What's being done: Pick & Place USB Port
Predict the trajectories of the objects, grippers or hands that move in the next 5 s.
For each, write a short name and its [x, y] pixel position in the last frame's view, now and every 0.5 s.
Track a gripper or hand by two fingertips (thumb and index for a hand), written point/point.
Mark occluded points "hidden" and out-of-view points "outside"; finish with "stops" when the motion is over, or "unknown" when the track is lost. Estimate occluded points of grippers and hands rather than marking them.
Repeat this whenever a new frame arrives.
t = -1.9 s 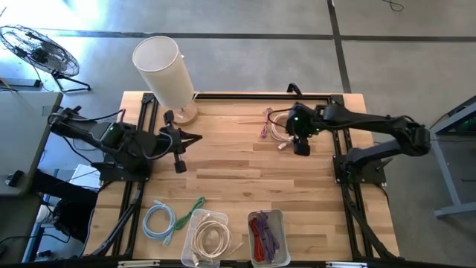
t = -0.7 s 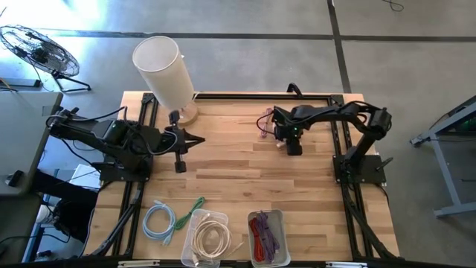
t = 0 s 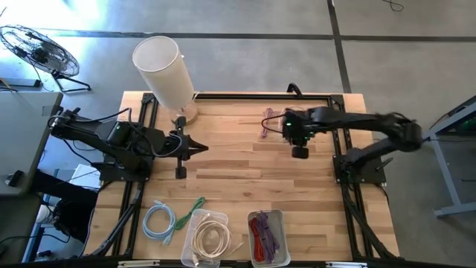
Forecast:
white coiled cable: [289, 125] [279, 142] [270, 167] [261, 205] [258, 222] [254, 221] [252, 221] [249, 217] [243, 203] [237, 189] [234, 183]
robot's left gripper: [209, 148]/[209, 149] [216, 139]/[216, 151] [231, 147]/[231, 163] [229, 167]/[224, 183] [232, 179]/[224, 194] [228, 191]/[216, 203] [232, 185]/[221, 197] [228, 186]/[216, 198] [230, 190]/[217, 200] [229, 194]/[216, 204] [235, 188]/[234, 189]
robot's right gripper: [293, 141]/[294, 139] [284, 147]/[284, 144] [281, 197]/[279, 194] [282, 232]/[278, 230] [283, 237]/[279, 235] [279, 238]/[275, 236] [279, 237]/[275, 235] [274, 234]/[270, 232] [263, 210]/[260, 209] [259, 200]/[256, 199] [258, 199]/[253, 197]

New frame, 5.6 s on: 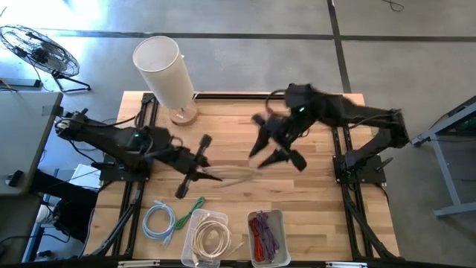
white coiled cable: [231, 175] [222, 194] [213, 213] [207, 224] [207, 222] [206, 226] [204, 226] [203, 227] stops
robot's left gripper: [223, 181]/[223, 182] [198, 213]/[198, 213] [199, 232]/[199, 232] [209, 230]/[209, 230] [208, 223]/[208, 224] [203, 231]/[203, 232] [204, 234]/[204, 235] [203, 237]/[203, 242] [196, 237]/[197, 245] [207, 230]/[208, 239] [214, 217]/[215, 226]
robot's right gripper: [257, 167]/[249, 158] [264, 142]/[263, 132] [262, 162]/[260, 152] [269, 170]/[266, 159] [280, 174]/[275, 164] [280, 170]/[275, 161] [280, 170]/[275, 160] [280, 170]/[276, 160] [281, 170]/[276, 160] [283, 170]/[278, 161] [288, 170]/[283, 161]

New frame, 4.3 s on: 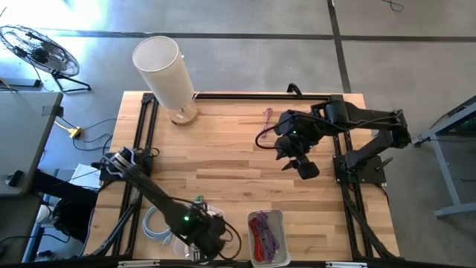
robot's left gripper: [207, 230]/[208, 239] [209, 229]/[209, 238] [219, 174]/[224, 183] [222, 171]/[226, 180] [207, 151]/[212, 160] [191, 139]/[196, 149] [190, 141]/[194, 150] [191, 144]/[194, 153] stops
robot's right gripper: [283, 170]/[278, 161] [284, 170]/[279, 161] [293, 155]/[290, 145] [286, 141]/[288, 131] [266, 121]/[273, 115] [261, 117]/[269, 114] [264, 119]/[272, 118] [262, 125]/[270, 125] [262, 123]/[269, 123] [266, 111]/[273, 112] [270, 101]/[276, 101]

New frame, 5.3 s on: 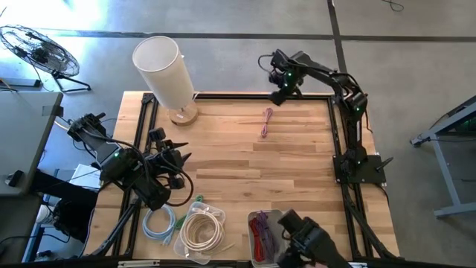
human hand: [305, 264]/[301, 258] [294, 239]/[294, 232] [291, 225]/[294, 218] [296, 234]/[297, 229] outside outside outside outside outside outside outside
robot's left gripper: [188, 144]/[191, 153] [188, 140]/[192, 149] [190, 131]/[193, 139] [190, 127]/[193, 135] [189, 125]/[193, 134] [189, 127]/[193, 136] [189, 142]/[191, 151] [188, 148]/[189, 158] stops
robot's right gripper: [279, 104]/[284, 99] [283, 99]/[279, 92] [276, 90]/[273, 84] [273, 103]/[270, 97] [264, 125]/[266, 119] [257, 120]/[264, 116] [257, 139]/[265, 136] [252, 135]/[259, 135] [260, 139]/[267, 138] [258, 129]/[265, 128] [257, 127]/[264, 127]

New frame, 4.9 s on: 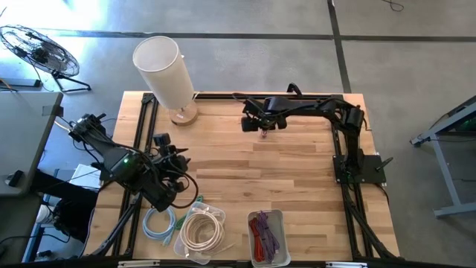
pink bundled cable: [266, 123] [266, 123] [266, 123] [266, 123] [266, 123] [267, 126] [271, 154] [273, 208] [267, 230] [261, 240] [260, 235]
robot's left gripper: [188, 149]/[190, 158] [189, 150]/[191, 159] [192, 152]/[193, 161] [192, 152]/[193, 161] [192, 153]/[193, 162] [191, 155]/[193, 164] [193, 156]/[195, 165] [196, 158]/[198, 167] [200, 160]/[202, 170] [207, 166]/[210, 175] [211, 173]/[213, 182]
robot's right gripper: [257, 128]/[264, 127] [261, 128]/[268, 129] [262, 126]/[269, 127] [262, 129]/[269, 130] [263, 131]/[265, 131] [262, 134]/[262, 134] [271, 157]/[271, 156] [282, 223]/[282, 223] [276, 247]/[276, 247] [273, 254]/[273, 254] [261, 254]/[261, 254]

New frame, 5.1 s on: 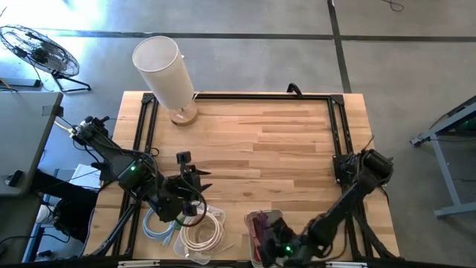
robot's left gripper: [211, 174]/[212, 184] [211, 180]/[210, 189] [207, 175]/[205, 184] [205, 175]/[203, 184] [181, 175]/[177, 185] [169, 183]/[163, 193] [160, 187]/[155, 196] [152, 203]/[153, 212] [148, 200]/[147, 208] [156, 200]/[152, 207] [163, 204]/[159, 211]
robot's right gripper: [259, 250]/[260, 249] [272, 246]/[272, 246] [269, 248]/[271, 248] [264, 248]/[271, 246] [251, 237]/[258, 233] [246, 212]/[251, 205] [256, 178]/[259, 170] [260, 167]/[262, 159] [261, 166]/[262, 157] [263, 173]/[264, 164] [262, 175]/[264, 166]

